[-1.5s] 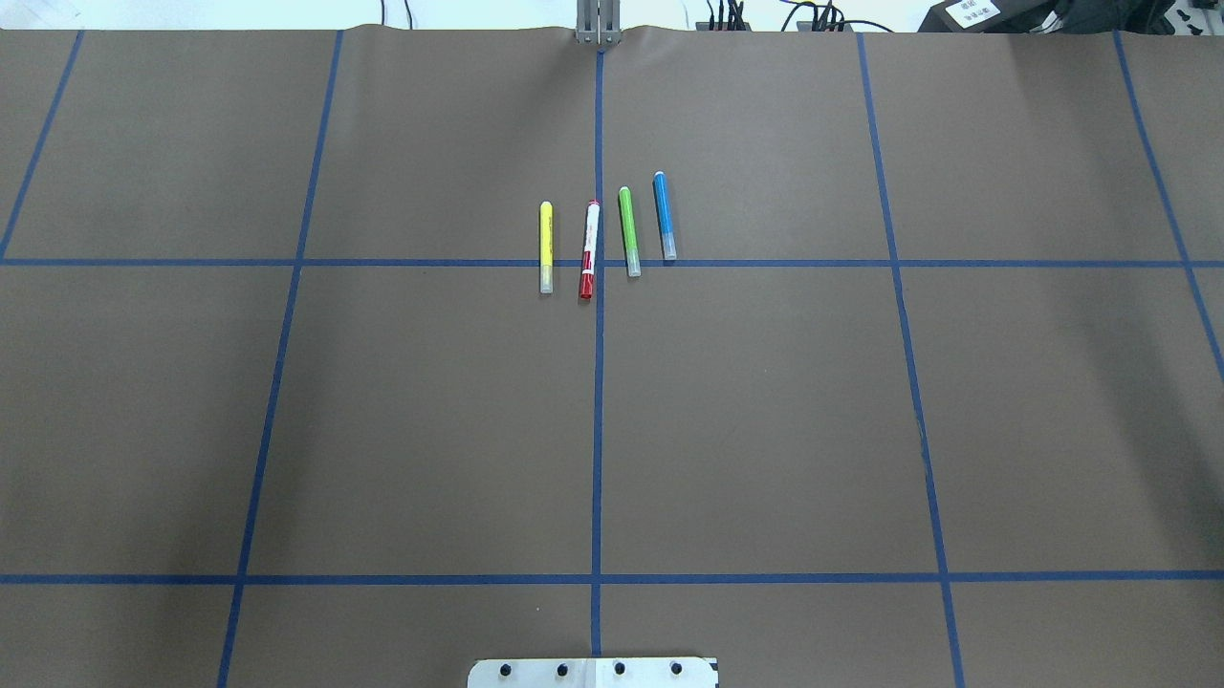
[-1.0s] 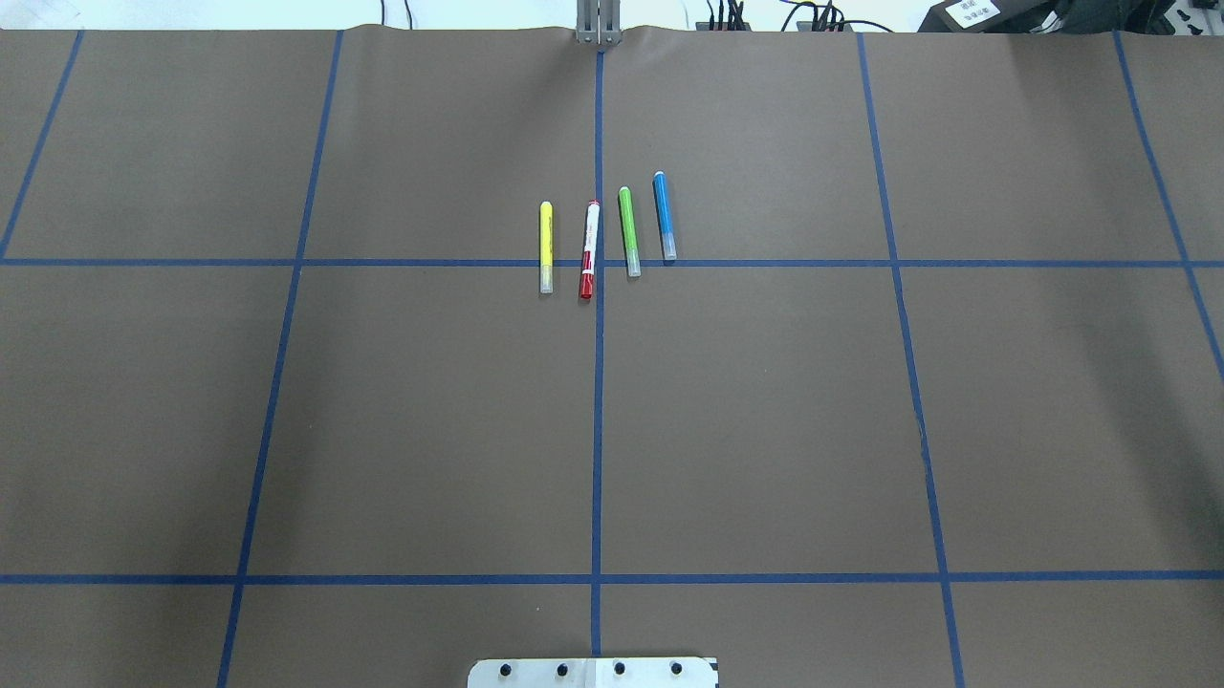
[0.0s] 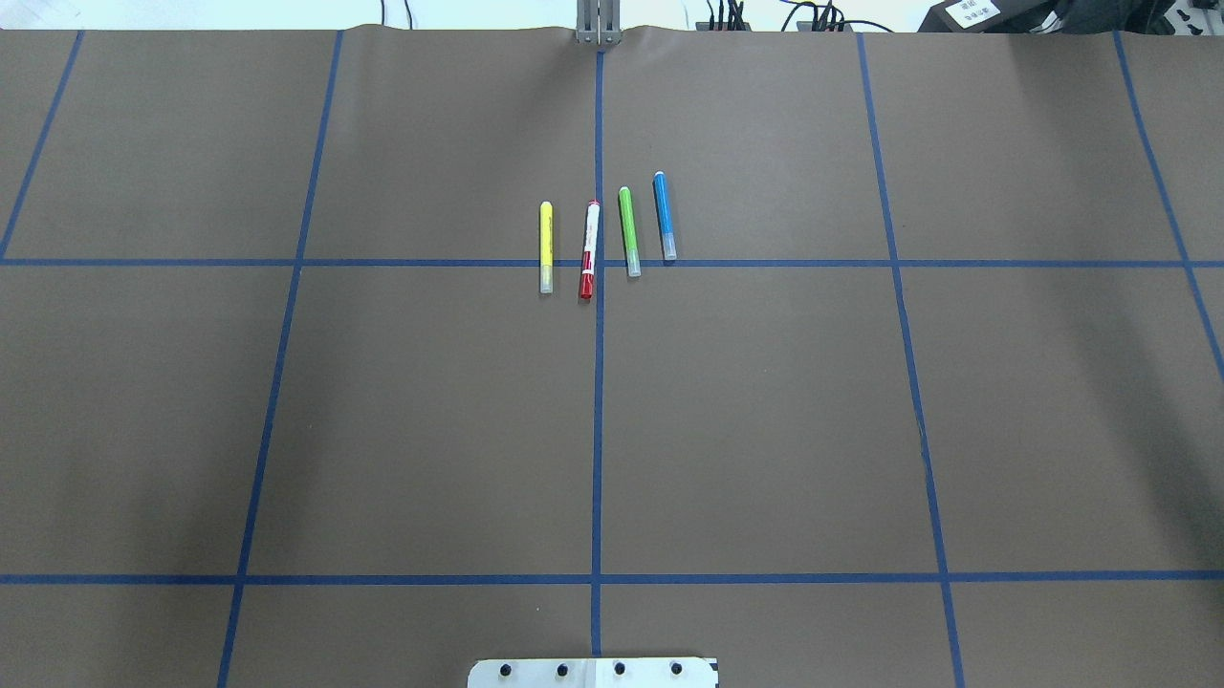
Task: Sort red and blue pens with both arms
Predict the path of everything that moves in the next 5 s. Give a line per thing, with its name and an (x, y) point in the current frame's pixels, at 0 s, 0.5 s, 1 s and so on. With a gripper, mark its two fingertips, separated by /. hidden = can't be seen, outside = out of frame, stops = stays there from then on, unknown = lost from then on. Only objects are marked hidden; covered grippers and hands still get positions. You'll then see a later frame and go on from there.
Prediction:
left gripper: outside outside outside (231, 206)/(157, 199) (434, 231)/(356, 229) (561, 242)/(484, 241) (601, 261)/(540, 246) (602, 271)/(558, 253) (604, 278)/(568, 263) (603, 281)/(573, 270) (601, 284)/(578, 275)

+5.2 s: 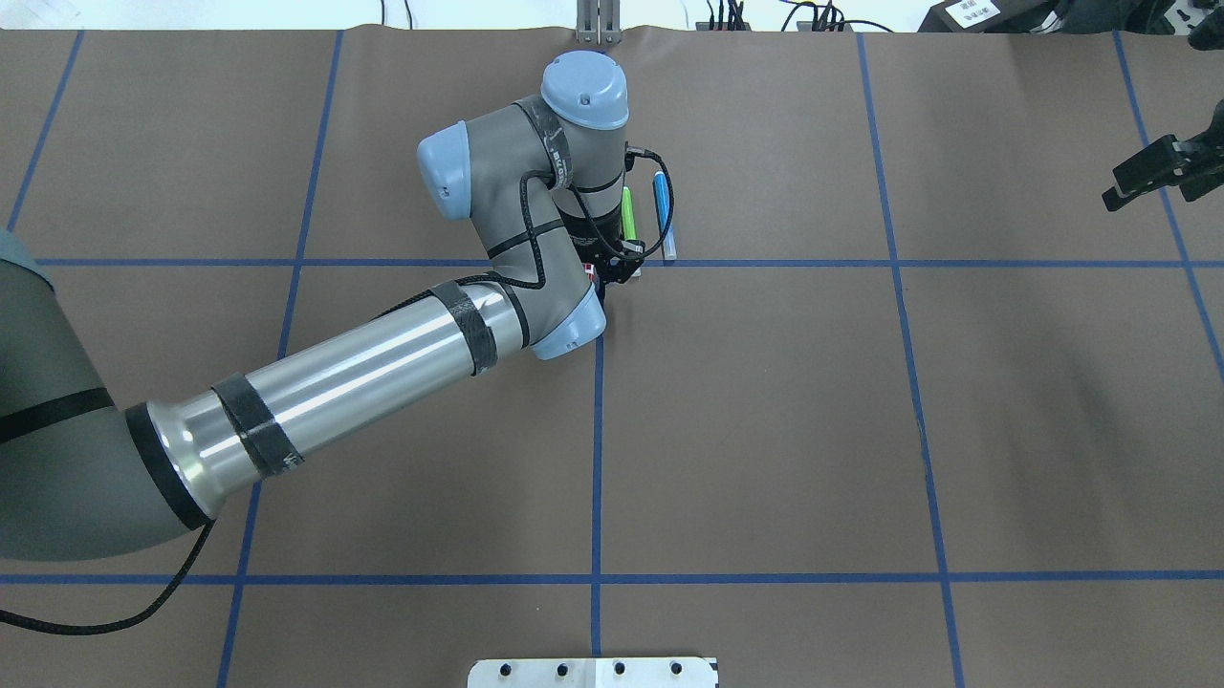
red and white pen: (589, 250) (589, 250) (585, 249) (573, 244) (530, 247) (330, 284) (130, 321) (15, 342) hidden hidden hidden
left gripper: (600, 285)/(579, 277) (598, 284)/(581, 277) (592, 283)/(576, 277) (580, 285)/(562, 278) (570, 287)/(551, 279) outside outside outside outside outside outside

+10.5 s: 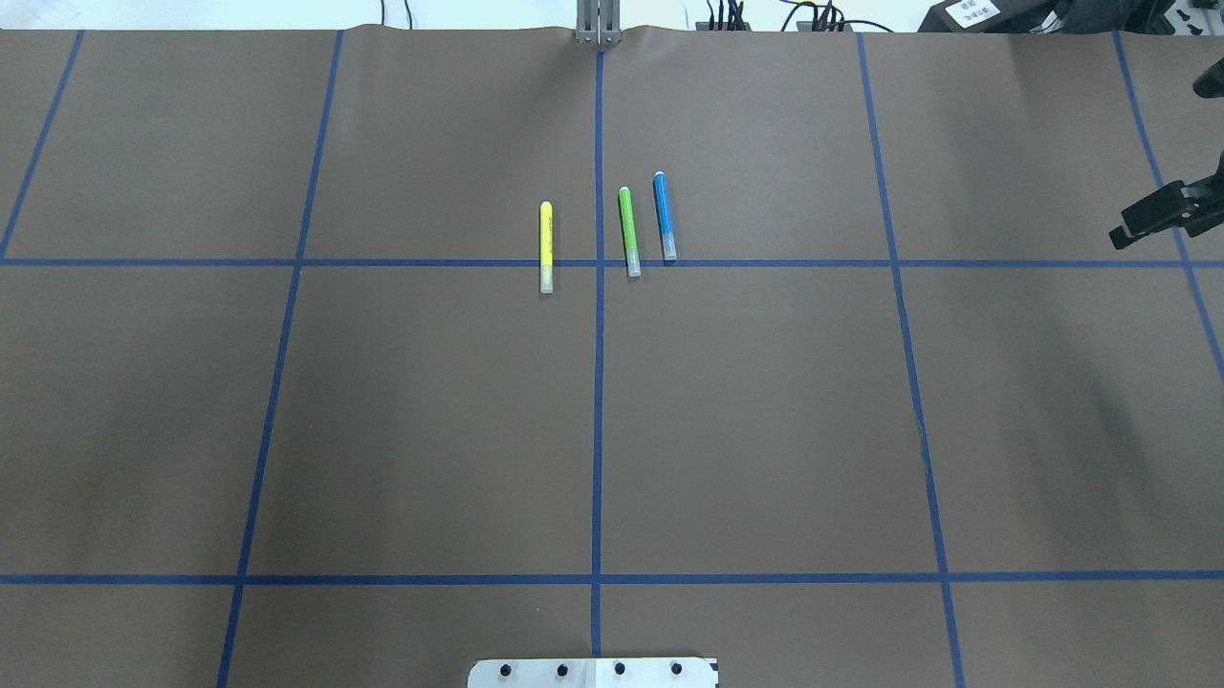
right gripper: (1115, 247)/(1191, 235) (1114, 246)/(1190, 234) (1101, 239)/(1177, 228) (1022, 220)/(1099, 214) (925, 221)/(1003, 223) (776, 229)/(857, 236) (683, 202)/(758, 214) (654, 190)/(719, 203) (645, 203)/(702, 215) (640, 226)/(689, 234) (649, 241)/(683, 245)

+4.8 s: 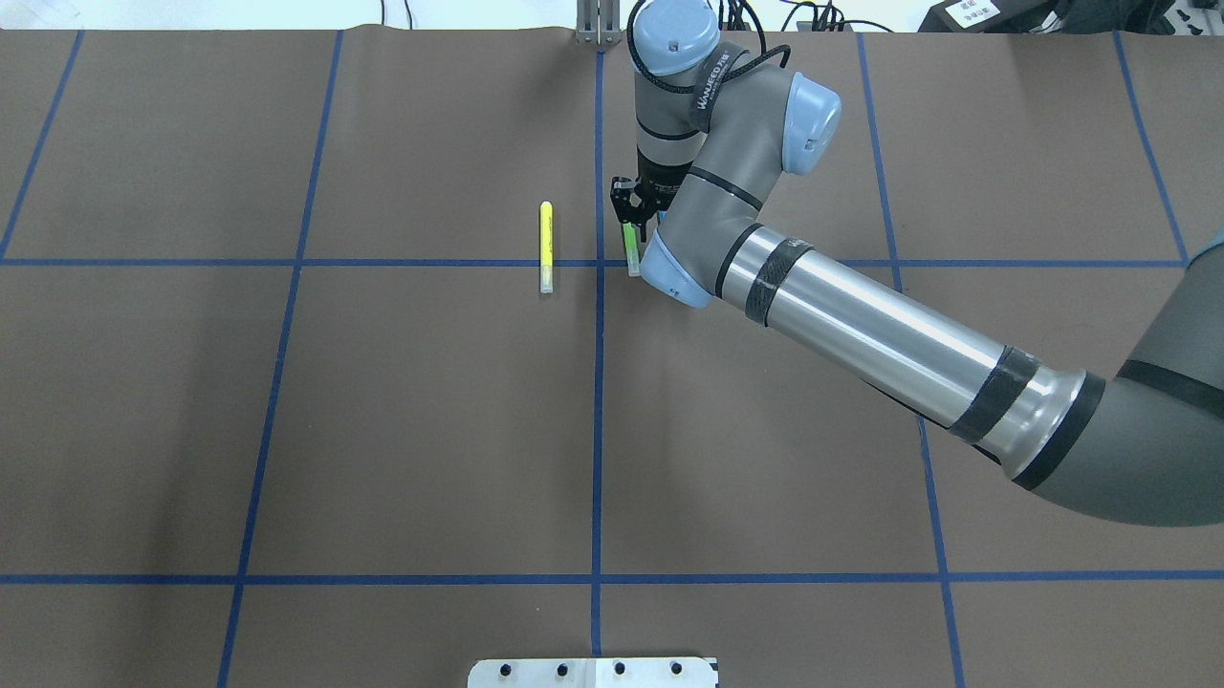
blue pen: (664, 216) (664, 216) (664, 216) (664, 216) (664, 216) (664, 216) (680, 201) (750, 174) (855, 176) (954, 190) (1094, 256)
right gripper: (643, 237)/(687, 243) (658, 246)/(678, 248) (658, 247)/(675, 248) (658, 247)/(675, 248) (658, 247)/(675, 248) (658, 247)/(673, 248) (675, 230)/(690, 232) (753, 222)/(769, 221) (860, 234)/(879, 232) (989, 248)/(1003, 239) (1147, 310)/(1162, 297)

